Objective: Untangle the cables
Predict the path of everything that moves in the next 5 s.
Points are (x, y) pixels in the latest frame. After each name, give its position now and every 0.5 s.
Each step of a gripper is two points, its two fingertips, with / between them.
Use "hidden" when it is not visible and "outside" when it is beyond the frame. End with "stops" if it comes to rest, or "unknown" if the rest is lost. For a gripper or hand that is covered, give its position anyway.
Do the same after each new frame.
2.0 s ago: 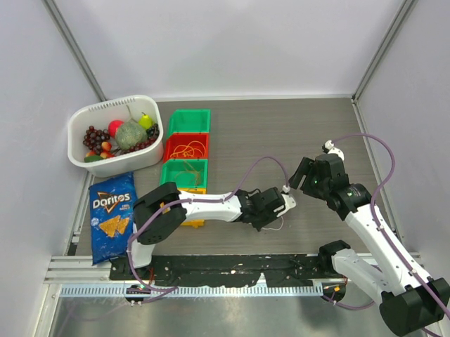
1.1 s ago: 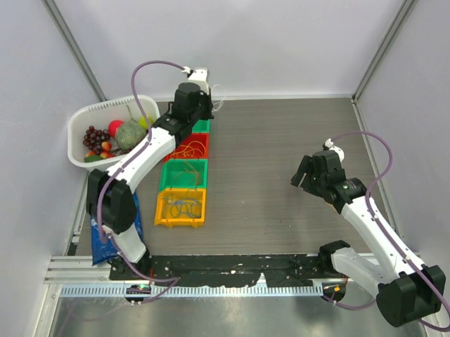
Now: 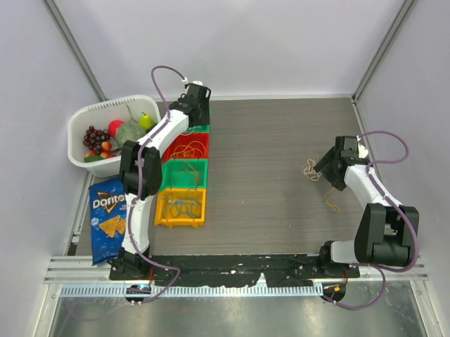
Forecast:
white cable: (311, 171) (298, 177) (272, 185) (266, 182) (266, 173) (267, 170) (268, 173) (269, 175) (274, 161) (284, 132) (291, 113)
yellow cable: (324, 186) (311, 189) (287, 197) (276, 200) (273, 194) (275, 187) (270, 192) (268, 202) (268, 203) (270, 192) (272, 187)
robot's left gripper: (188, 122)/(203, 121) (213, 122)/(231, 122) (232, 183)/(247, 188) (248, 186)/(261, 193) (256, 178)/(261, 180) (253, 182)/(261, 185) (252, 182)/(261, 186) (245, 186)/(260, 193) (241, 203)/(253, 207) (239, 206)/(245, 208) (241, 193)/(256, 207)
robot's right gripper: (318, 172)/(333, 184) (305, 175)/(307, 177) (274, 197)/(274, 197) (266, 181)/(267, 181) (265, 183)/(265, 183) (271, 160)/(271, 160) (272, 155)/(272, 155) (272, 152)/(272, 152) (280, 119)/(280, 119) (303, 88)/(303, 87) (300, 76)/(300, 76)

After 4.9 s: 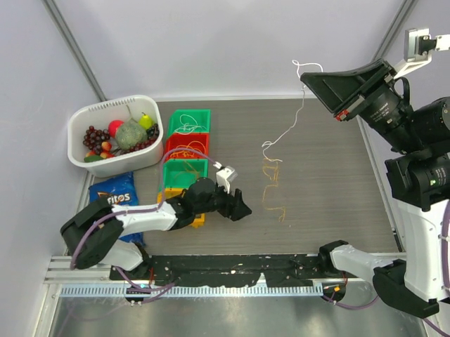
white cable: (292, 111) (289, 119) (288, 115) (289, 113) (265, 109) (222, 119) (198, 100) (192, 100) (186, 99) (187, 99) (187, 120)
yellow cable: (272, 185) (271, 191) (269, 195) (264, 211) (256, 222) (250, 221) stops
robot's left gripper: (240, 202)/(251, 211) (250, 168)/(268, 183) (270, 182)/(270, 182) (250, 208)/(251, 208) (240, 187)/(257, 201) (176, 175)/(199, 185) (146, 188)/(169, 194) (141, 191)/(163, 196) stops
robot's right gripper: (303, 73)/(303, 73) (297, 79)/(297, 79) (307, 74)/(307, 74) (335, 61)/(335, 61) (273, 88)/(273, 88) (217, 90)/(217, 90) (197, 73)/(197, 73) (188, 96)/(188, 96) (181, 76)/(181, 76) (182, 69)/(182, 69) (188, 114)/(188, 114)

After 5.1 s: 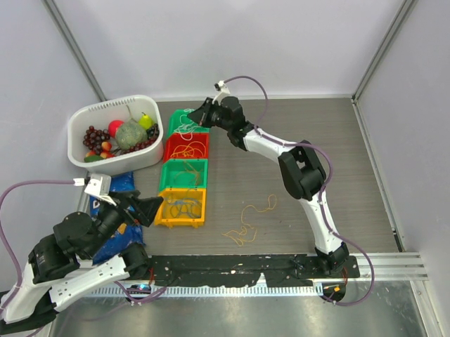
yellow cable: (250, 221) (250, 221) (250, 221) (250, 221) (250, 221) (244, 216) (229, 202) (203, 144) (195, 142) stops
robot's left gripper: (141, 191)/(163, 196) (147, 191)/(170, 197) (158, 191)/(181, 198) (211, 203)/(232, 215) (242, 227)/(254, 248) (244, 222)/(248, 234) (243, 203)/(244, 203) (210, 130)/(210, 130) (201, 124)/(201, 124) (202, 114)/(202, 114) (195, 118)/(196, 118)
robot's right gripper: (188, 117)/(188, 117) (184, 122)/(189, 123) (193, 129)/(206, 130) (258, 135)/(276, 138) (285, 168)/(304, 173) (287, 170)/(305, 174) (287, 171)/(305, 176) stops

